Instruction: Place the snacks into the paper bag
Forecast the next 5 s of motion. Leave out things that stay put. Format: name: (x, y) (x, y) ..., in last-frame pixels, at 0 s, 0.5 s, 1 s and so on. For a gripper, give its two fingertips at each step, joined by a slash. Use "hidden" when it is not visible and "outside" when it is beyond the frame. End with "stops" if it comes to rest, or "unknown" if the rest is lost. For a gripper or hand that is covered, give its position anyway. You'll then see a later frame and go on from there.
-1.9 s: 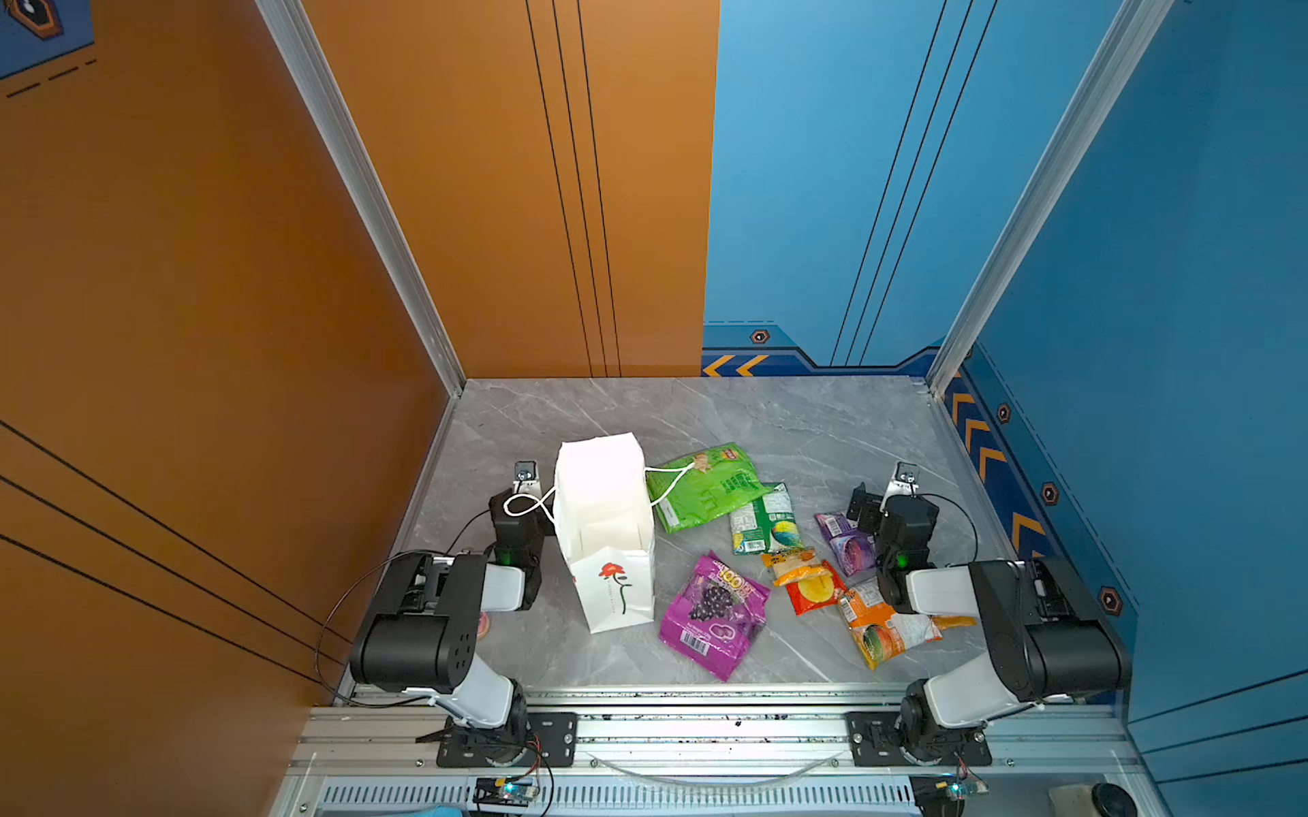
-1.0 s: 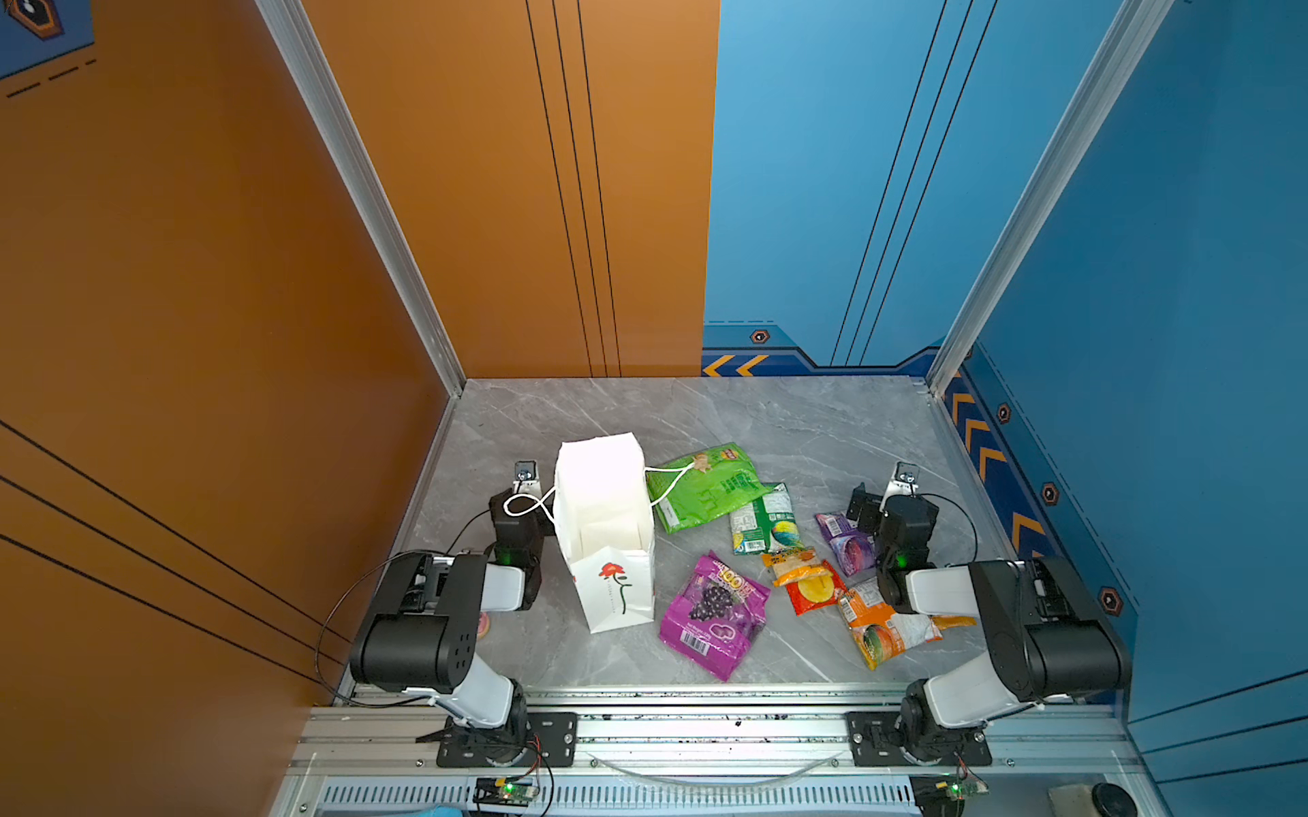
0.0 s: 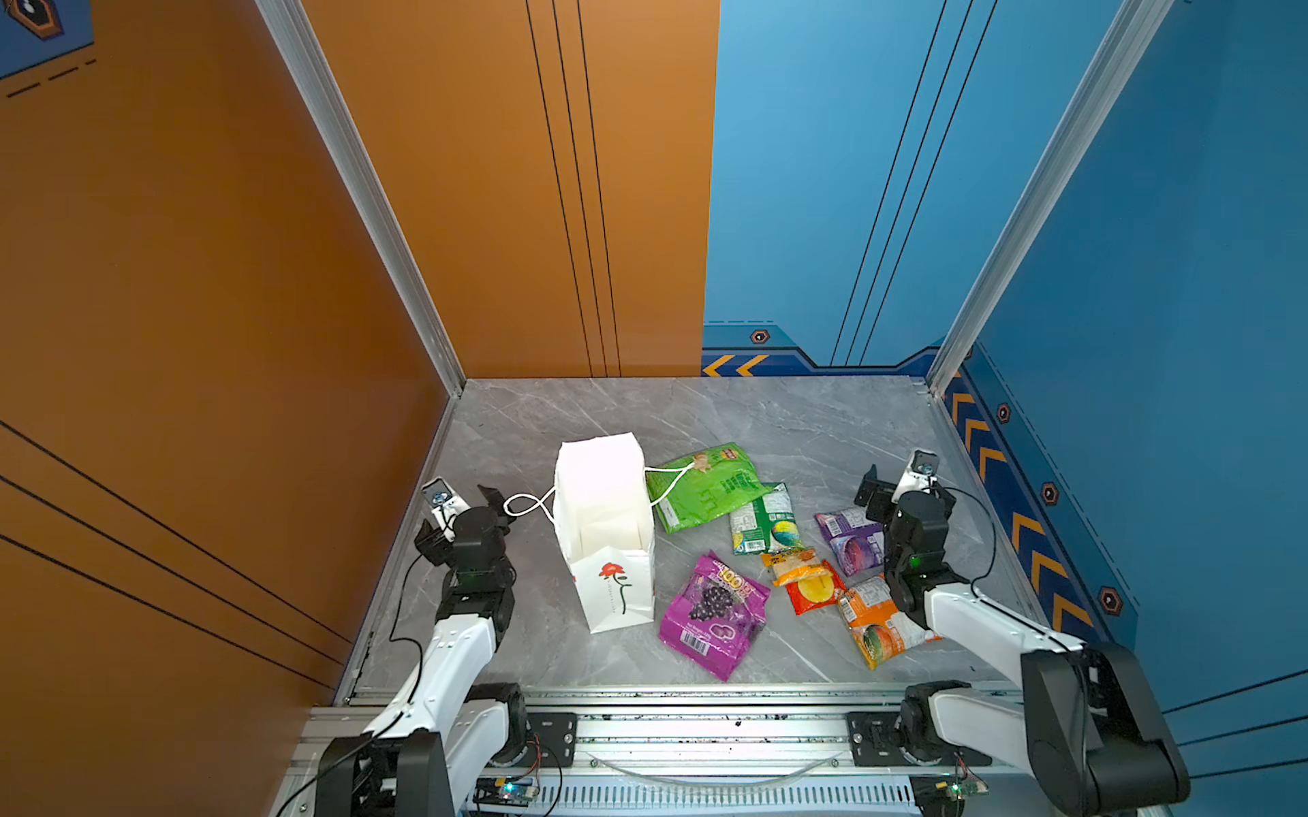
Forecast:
white paper bag with flower print: (605, 531) (605, 531) (605, 531) (605, 531) (605, 531) (605, 531) (580, 523) (552, 510) (544, 504) stops
robot's left gripper: (431, 521)/(481, 489) (402, 589)/(440, 535) (407, 563)/(458, 516) (464, 534)/(512, 499) (529, 533)/(578, 514) (542, 523)/(563, 515) (537, 515)/(539, 514) (505, 511)/(506, 510) stops
robot's right gripper: (874, 468)/(930, 482) (912, 423)/(958, 458) (898, 456)/(925, 496) (864, 463)/(903, 492) (835, 463)/(882, 482) (840, 471)/(890, 488) (812, 482)/(863, 494) (764, 457)/(810, 466) (733, 464)/(766, 472) (726, 466)/(745, 472) (737, 476)/(740, 477)

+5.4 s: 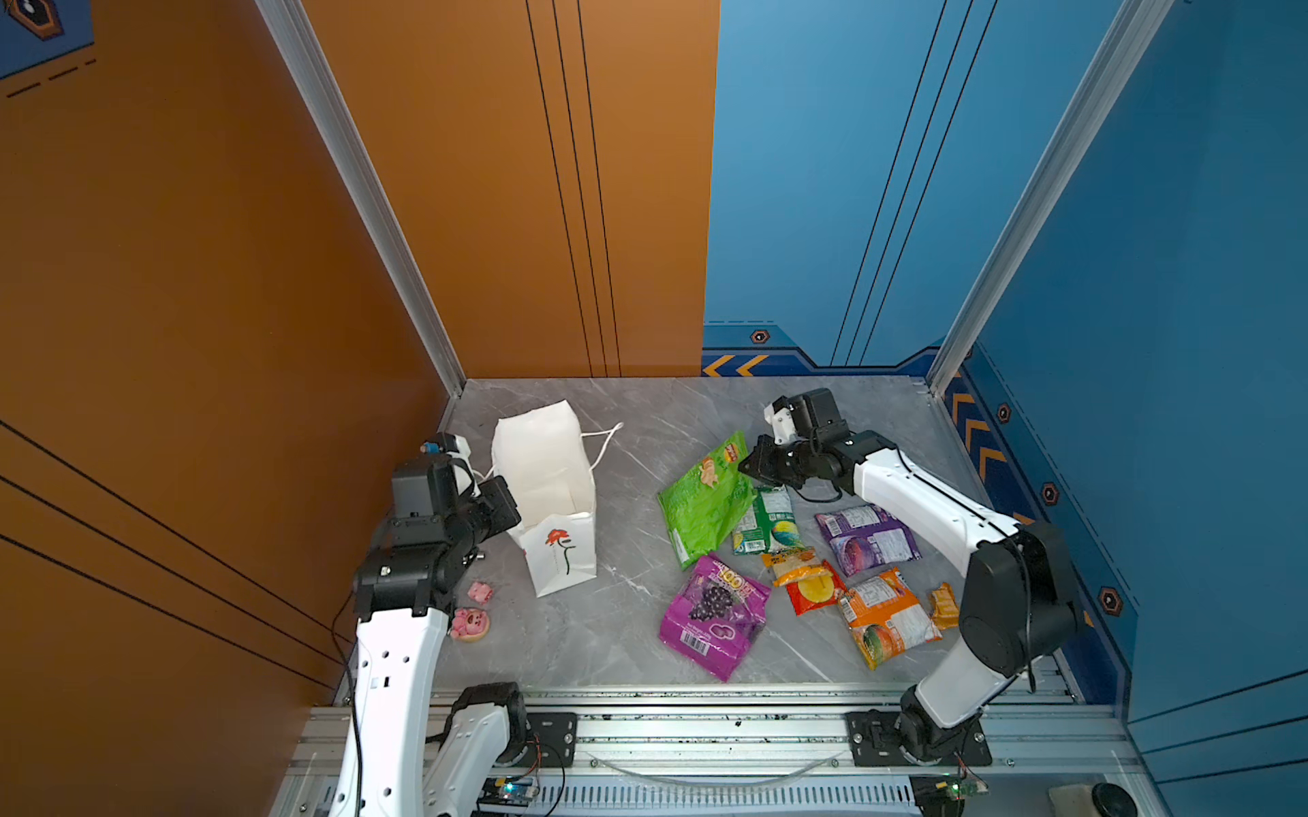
white paper bag with flower print: (546, 496) (566, 486) (582, 481) (599, 482) (619, 490) (628, 494) (617, 490) (604, 486) (597, 486) (587, 489) (584, 489)
bright green snack pouch: (707, 498) (754, 478) (766, 426) (711, 409) (667, 445) (668, 449) (659, 462) (645, 479) (629, 489) (609, 483) (604, 478)
robot's left gripper: (507, 493)/(508, 492) (535, 464)/(536, 463) (546, 460)/(547, 460) (561, 463)/(562, 463) (587, 469)/(589, 469) (596, 473)/(597, 473) (586, 471)/(587, 471) (561, 465)/(562, 465) stops
robot's right gripper: (740, 467)/(742, 468) (773, 440)/(775, 440) (778, 377)/(780, 377) (709, 355)/(713, 354) (653, 385)/(656, 384) (656, 396)/(660, 394) (656, 415)/(660, 414) (644, 432)/(648, 430) (619, 457)/(623, 455) (623, 466)/(633, 463) (619, 467)/(635, 462)

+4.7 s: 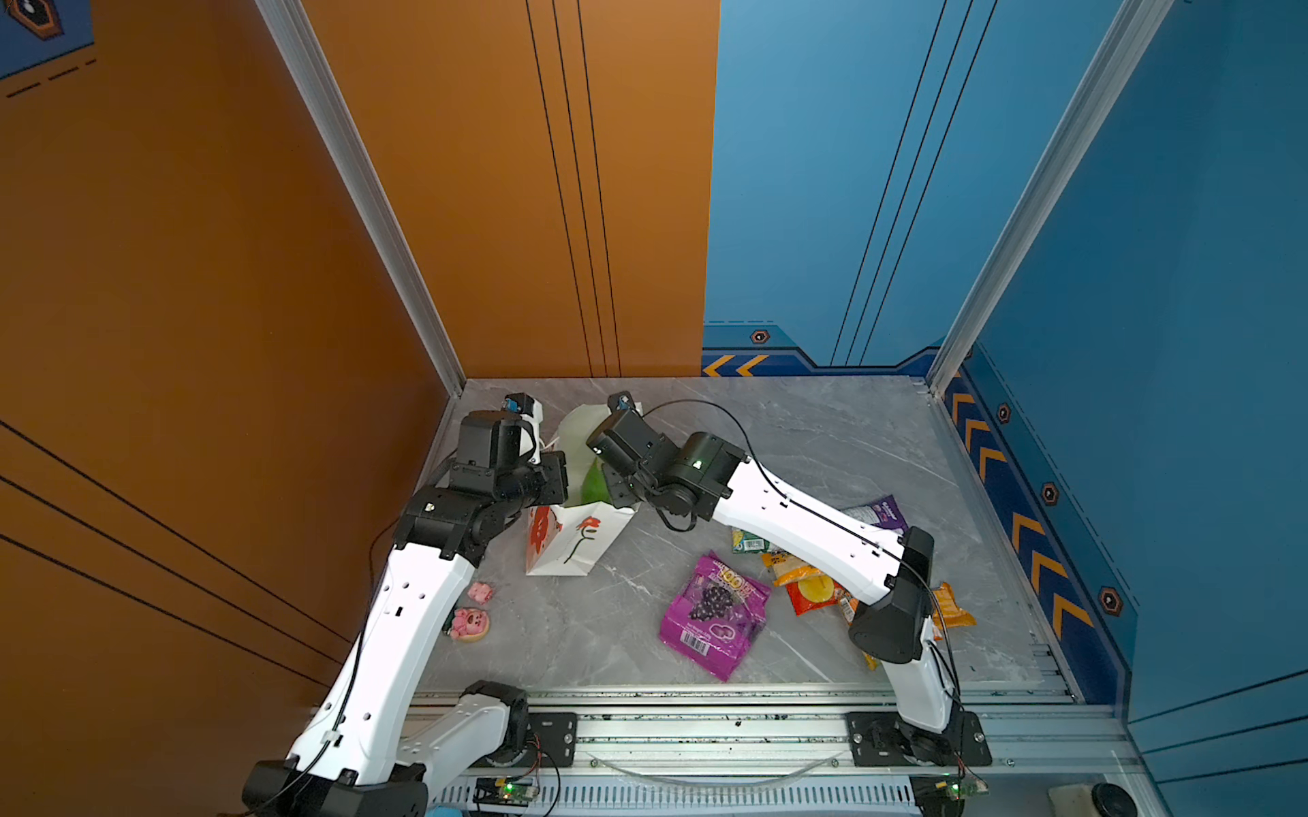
robot's right gripper: (623, 468)/(633, 465) (635, 465)/(660, 455) (733, 504)/(775, 487) (737, 547)/(776, 534) (722, 569)/(758, 555) (728, 581)/(762, 571) (729, 591)/(747, 587) (740, 590)/(741, 590) (759, 600)/(770, 601) (755, 593)/(779, 589) (748, 592)/(755, 591)

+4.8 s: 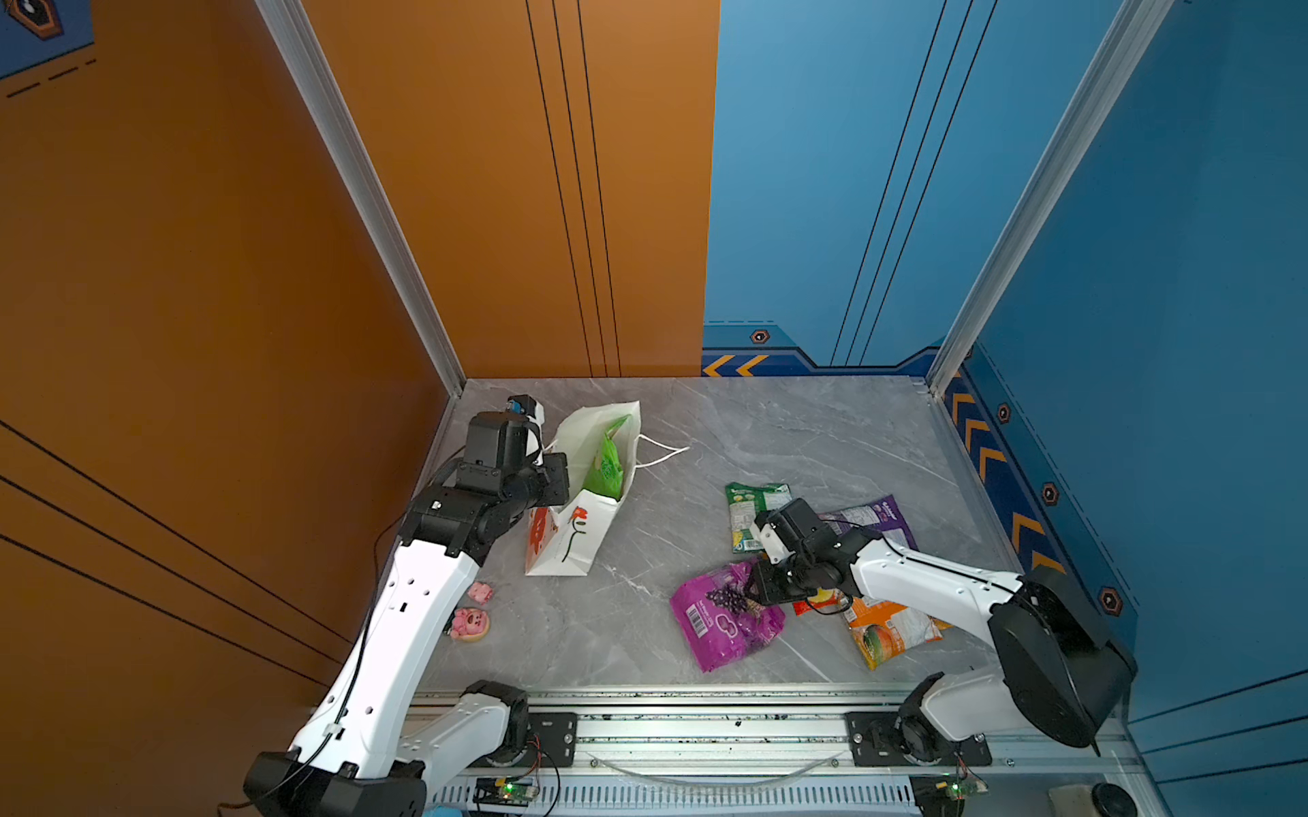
white paper bag with flower print: (585, 488) (606, 489) (627, 490) (644, 492) (654, 495) (655, 497) (658, 500) (660, 502) (667, 508) (675, 509) (679, 509)
bright green snack pouch: (605, 474) (625, 476) (645, 479) (662, 480) (672, 479) (677, 479) (680, 483) hidden hidden hidden (715, 515)
magenta grape snack pouch: (728, 613) (745, 593) (763, 572) (785, 523) (808, 460) (789, 419) (721, 427) (699, 456) (699, 465) (704, 473) (704, 480)
robot's left gripper: (558, 469)/(559, 468) (559, 469)/(561, 469) (586, 460)/(587, 460) (613, 468)/(614, 467) (629, 464)/(630, 464) (638, 465)/(640, 465) (644, 467)/(645, 467) (645, 468)/(646, 468) (658, 471)/(659, 471) stops
robot's right gripper: (746, 594)/(762, 592) (757, 586)/(758, 586) (774, 561)/(775, 562) (795, 508)/(795, 508) (826, 438)/(827, 438) (812, 395)/(813, 395) (732, 401)/(733, 401) (707, 429)/(708, 429) (705, 439)/(706, 440) (718, 454)/(719, 454) (713, 461)/(715, 461)

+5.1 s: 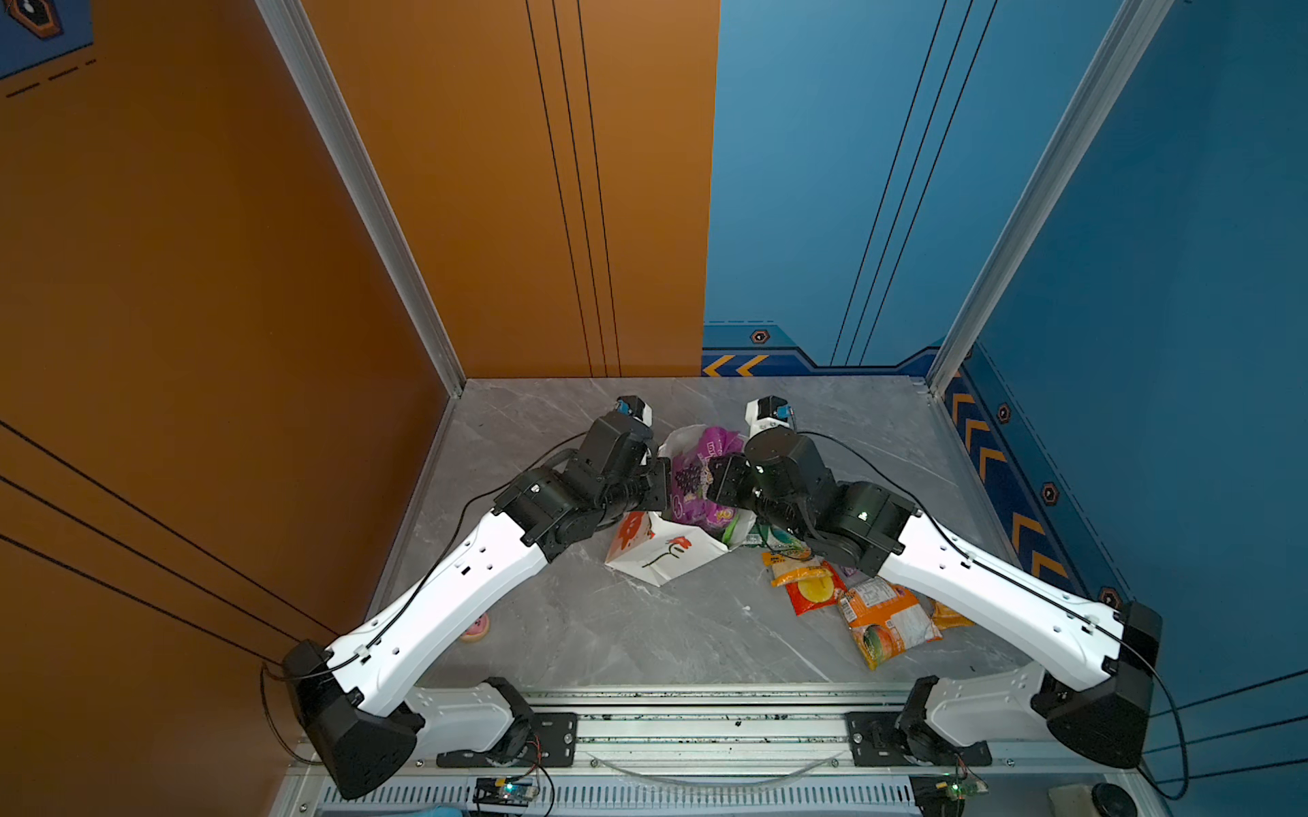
white paper bag with flower print: (679, 509) (673, 507) (676, 507) (681, 502) (681, 505) (674, 502) (661, 497) (652, 499) stops
bright green snack pouch: (715, 515) (710, 515) (711, 517) hidden hidden (699, 491) (685, 479) (674, 479) stops
magenta grape snack pouch: (703, 480) (694, 490) (693, 492) (681, 494) (681, 498) (668, 499) (649, 498) (641, 497) stops
orange and white snack pouch: (887, 619) (887, 619) (887, 619) (887, 619) (887, 619) (887, 619) (887, 619) (887, 619) (886, 619) (879, 619) (846, 621)
red and yellow snack packet: (813, 586) (813, 586) (813, 586) (813, 586) (813, 586) (813, 586) (813, 586) (813, 586) (813, 586) (809, 585) (779, 581)
robot's left gripper: (661, 473)/(663, 473) (653, 471)/(655, 471) (655, 473)/(656, 473) (656, 473)/(657, 473) (657, 474)/(659, 474) (652, 474)/(653, 474) (625, 470)/(626, 470) (619, 482)/(620, 483) (611, 483)/(612, 483) stops
robot's right gripper: (711, 462)/(712, 463) (694, 479)/(695, 479) (688, 480)/(689, 481) (679, 497)/(680, 497) (681, 497)/(682, 497) (684, 476)/(705, 479) (748, 450)/(775, 449) (844, 510)/(886, 526) (891, 558)/(936, 601) (876, 584)/(918, 629) (836, 588)/(874, 631)

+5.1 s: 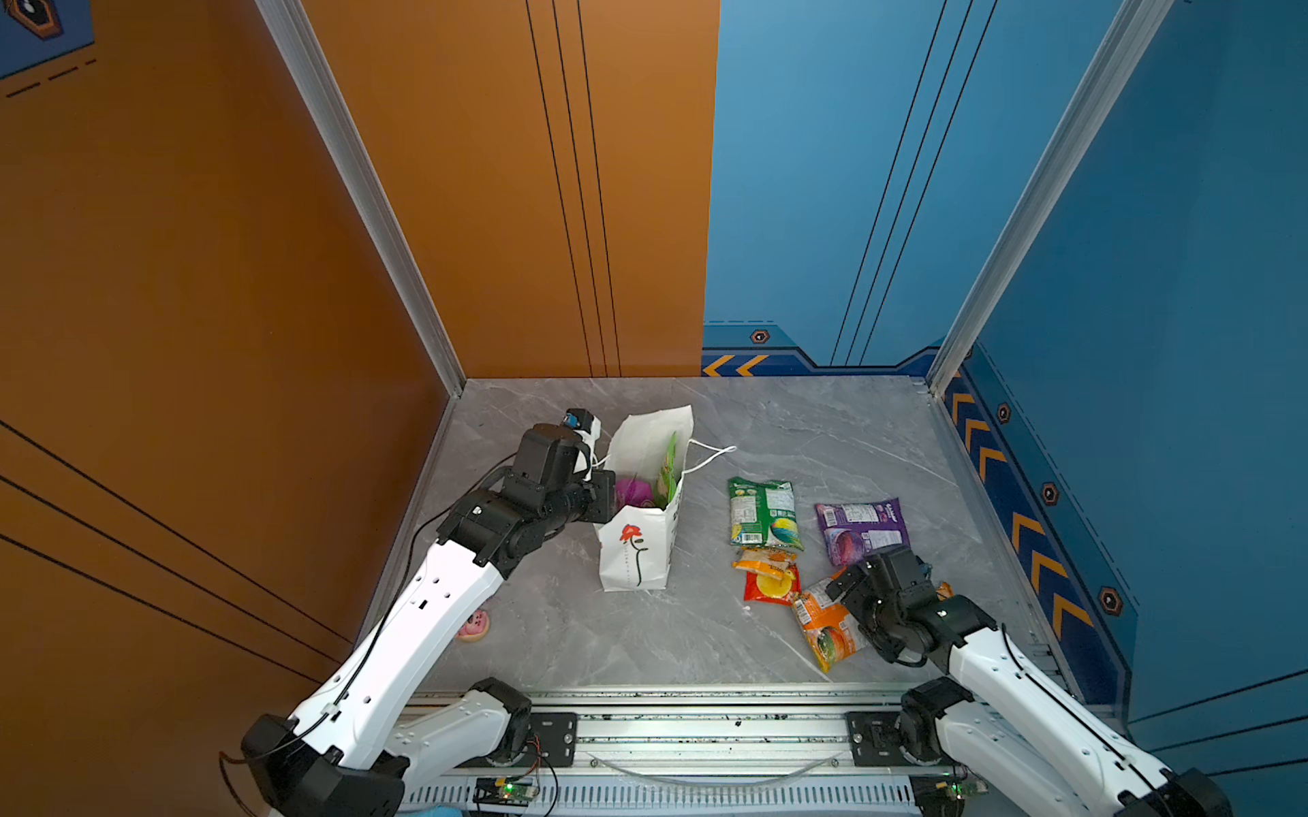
orange and white snack pouch: (838, 621) (832, 623) (833, 623) (827, 634) (795, 638) (765, 639) (766, 638) (757, 639) (760, 636) (760, 621) (759, 591)
red and yellow snack packet: (773, 580) (766, 582) (766, 582) (765, 582) (754, 581) (742, 580) stops
robot's right gripper: (830, 588)/(867, 631) (819, 567)/(870, 595) (815, 576)/(866, 596) (814, 597)/(865, 622) (789, 630)/(840, 653) (752, 604)/(798, 620) (780, 628)/(820, 634) (764, 636)/(793, 636) (779, 628)/(782, 628) (781, 612)/(782, 612) (771, 588)/(772, 588)

